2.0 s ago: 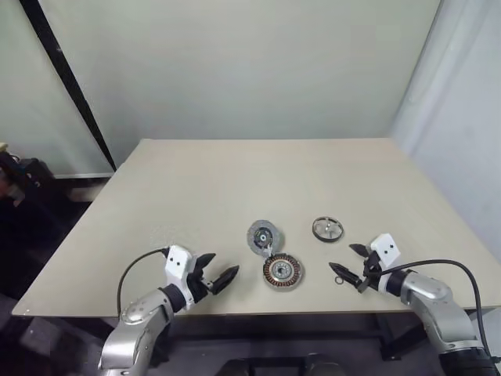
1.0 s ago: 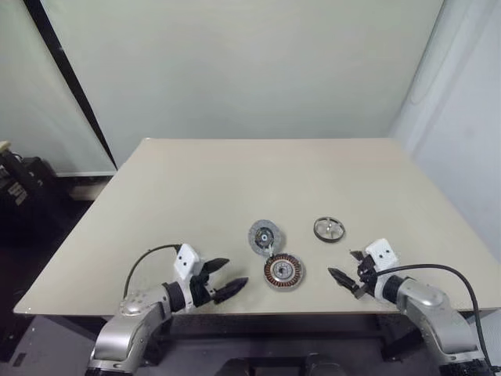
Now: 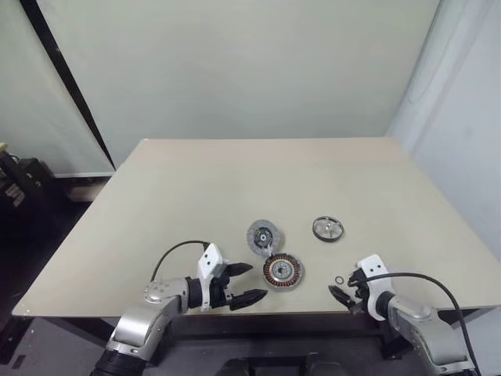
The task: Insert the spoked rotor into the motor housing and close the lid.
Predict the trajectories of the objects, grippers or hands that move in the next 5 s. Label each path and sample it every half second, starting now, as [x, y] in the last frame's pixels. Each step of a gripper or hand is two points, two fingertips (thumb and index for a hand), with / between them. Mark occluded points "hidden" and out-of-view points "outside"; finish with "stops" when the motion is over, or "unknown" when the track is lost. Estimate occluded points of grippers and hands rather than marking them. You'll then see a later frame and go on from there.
small black ring washer: [339, 280] [340, 280] [326, 273] [293, 265] [280, 267] [281, 270] stops
left gripper: [253, 266]/[268, 291] [250, 265]/[266, 289] [239, 261]/[256, 282] [232, 259]/[250, 278] [231, 260]/[249, 279] [232, 259]/[250, 279] [232, 259]/[250, 279] [232, 260]/[250, 279] stops
right gripper: [328, 286]/[352, 273] [337, 281]/[345, 276] [324, 273]/[328, 270] [291, 265]/[296, 261] [278, 267]/[283, 263] [278, 271]/[283, 267] [279, 271]/[283, 267] [276, 273]/[286, 264] [272, 276]/[291, 259] [269, 273]/[290, 255] [281, 271]/[285, 267]

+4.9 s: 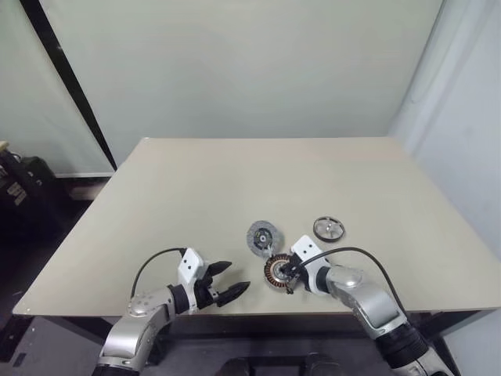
spoked metal rotor: [328, 229] [328, 229] [328, 229] [328, 229] [328, 229] [327, 229] [316, 234] [298, 244] [283, 259] [279, 262] [279, 268]
left gripper: [233, 263]/[250, 282] [232, 265]/[250, 284] [232, 262]/[251, 281] [233, 258]/[252, 277] [237, 255]/[255, 275] [237, 255]/[255, 276] [237, 256]/[255, 276] [238, 257]/[256, 277] [236, 266]/[253, 288] [236, 271]/[252, 294] [237, 270]/[253, 293]
right gripper: [280, 270]/[285, 266] [282, 273]/[286, 269] [292, 253]/[306, 243] [312, 231]/[337, 223] [326, 224]/[336, 222] [322, 224]/[328, 222] [314, 232]/[319, 232] [302, 245]/[306, 247] [290, 261]/[293, 265] [287, 266]/[290, 269] [285, 270]/[288, 273]
human hand: outside outside outside outside [17, 238]/[13, 282] [31, 247]/[20, 288] outside outside outside outside outside

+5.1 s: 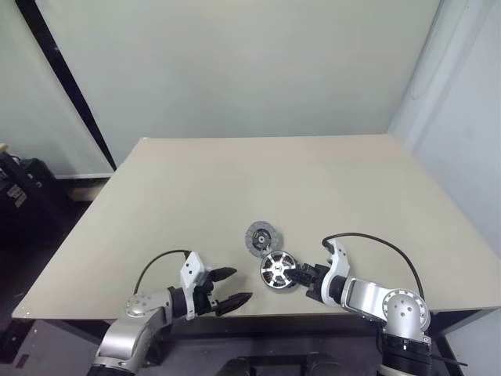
right gripper: [284, 271]/[287, 274] [281, 269]/[284, 273] [285, 262]/[287, 266] [285, 267]/[288, 271] [287, 264]/[290, 268] [289, 262]/[292, 266] [290, 261]/[293, 265] [292, 264]/[295, 268] [294, 259]/[300, 260] [292, 258]/[300, 253] [288, 278]/[296, 266]

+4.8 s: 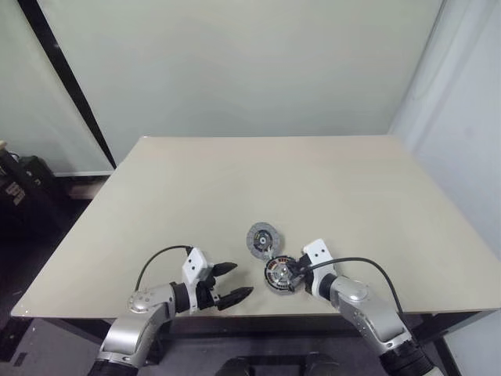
spoked metal rotor: [283, 273] [283, 273] [283, 273] [283, 272] [286, 270] [282, 266] [274, 262] stops
motor housing with copper coils: [283, 275] [283, 275] [283, 275] [283, 275] [286, 272] [282, 267] [274, 264] stops
grey round lid with circuit board: [263, 240] [263, 240] [263, 240] [263, 240] [286, 236] [300, 235] stops
left gripper: [237, 265]/[254, 287] [237, 265]/[254, 288] [239, 269]/[254, 294] [240, 272]/[254, 298] [240, 271]/[254, 297] [241, 268]/[255, 293] [236, 263]/[251, 286] [229, 259]/[246, 281] stops
right gripper: [287, 268]/[294, 263] [289, 292]/[299, 269] [295, 296]/[299, 267] [297, 292]/[296, 263] [293, 288]/[295, 258] [278, 281]/[289, 253] [261, 275]/[282, 250] [252, 278]/[280, 249] [266, 290]/[283, 251] [278, 291]/[285, 251] [279, 281]/[283, 249]

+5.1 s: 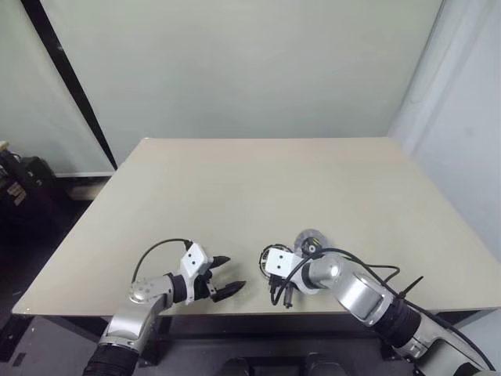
spoked metal rotor: [277, 261] [269, 269] [265, 273] stops
motor housing with copper coils: [277, 262] [269, 271] [266, 275] stops
grey round lid with circuit board: [311, 247] [305, 255] [302, 258] stops
left gripper: [230, 258]/[246, 281] [230, 260]/[246, 282] [229, 261]/[245, 285] [225, 267]/[240, 290] [225, 270]/[240, 293] [225, 270]/[240, 294] [227, 269]/[241, 292] [228, 269]/[242, 293] [228, 270]/[241, 295] stops
right gripper: [278, 280]/[284, 248] [266, 288]/[276, 256] [261, 291]/[273, 258] [257, 286]/[274, 256] [272, 259]/[291, 235] [311, 235]/[328, 218] [332, 240]/[344, 224] [330, 245]/[343, 231] [328, 247]/[342, 233] stops

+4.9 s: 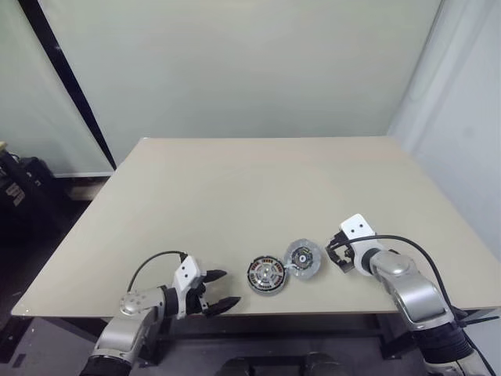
left gripper: [227, 273]/[241, 298] [228, 271]/[242, 297] [228, 266]/[242, 293] [229, 265]/[244, 293] [231, 266]/[245, 294] [232, 267]/[245, 295] [233, 267]/[247, 295] stops

